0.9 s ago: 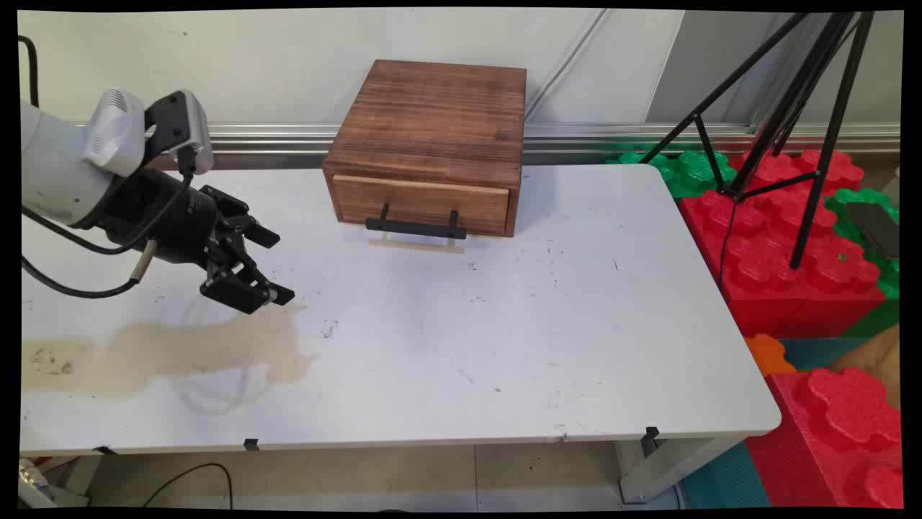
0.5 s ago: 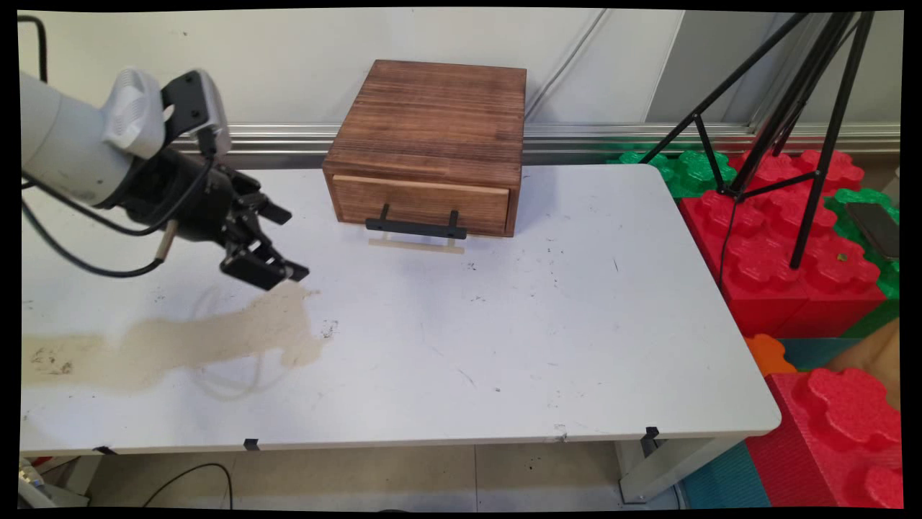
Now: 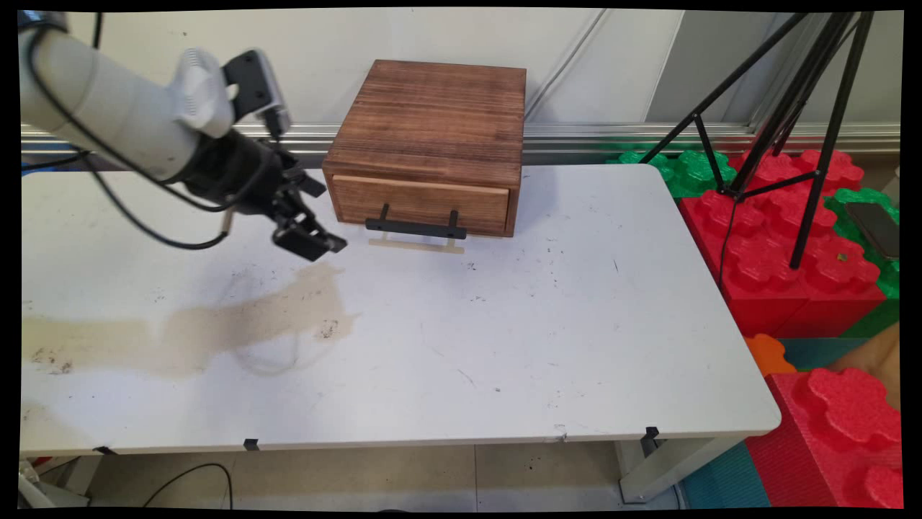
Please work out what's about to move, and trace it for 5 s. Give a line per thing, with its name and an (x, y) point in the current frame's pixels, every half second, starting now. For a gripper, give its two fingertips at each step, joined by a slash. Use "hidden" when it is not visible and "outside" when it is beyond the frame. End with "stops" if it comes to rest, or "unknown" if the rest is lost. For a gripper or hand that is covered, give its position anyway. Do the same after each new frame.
wooden drawer with black handle: (428, 161) (428, 161) (428, 161) (428, 161) (428, 161) (428, 161) (428, 161) (428, 164) (427, 170) (425, 177) (423, 189)
black robot gripper: (344, 245)/(324, 190) (379, 230)/(359, 178) (402, 228)/(383, 179) (415, 235)/(400, 190) (423, 245)/(411, 200) (426, 254)/(414, 210) (428, 264)/(416, 219) (429, 270)/(418, 226) (428, 277)/(416, 233) (424, 287)/(413, 242) (419, 303)/(409, 257)

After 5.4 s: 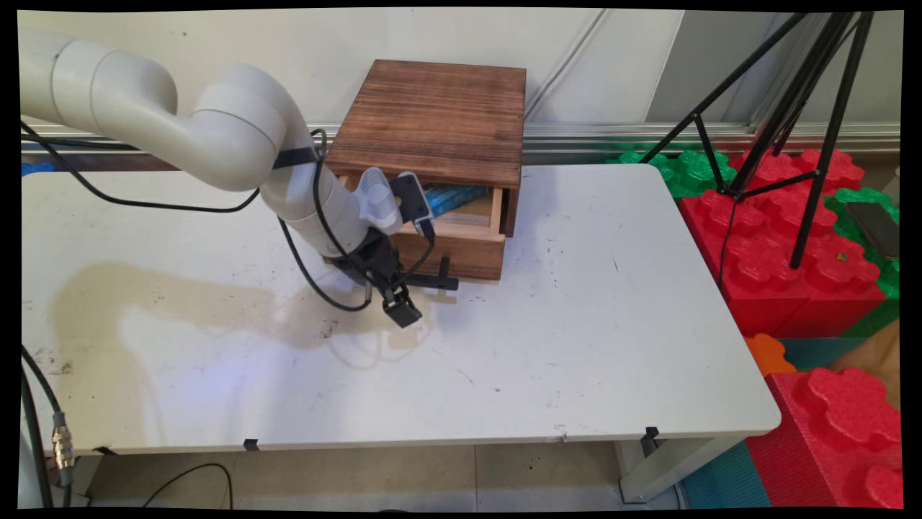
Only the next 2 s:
wooden drawer with black handle: (421, 200) (417, 214) (414, 230) (411, 245) (407, 261)
blue snack packet: (449, 195) (447, 207) (445, 220) (443, 233) (440, 247)
black robot gripper: (415, 320)/(405, 272) (411, 342)/(400, 291) (406, 366)/(396, 311) (400, 392)/(391, 332) (395, 417)/(386, 353)

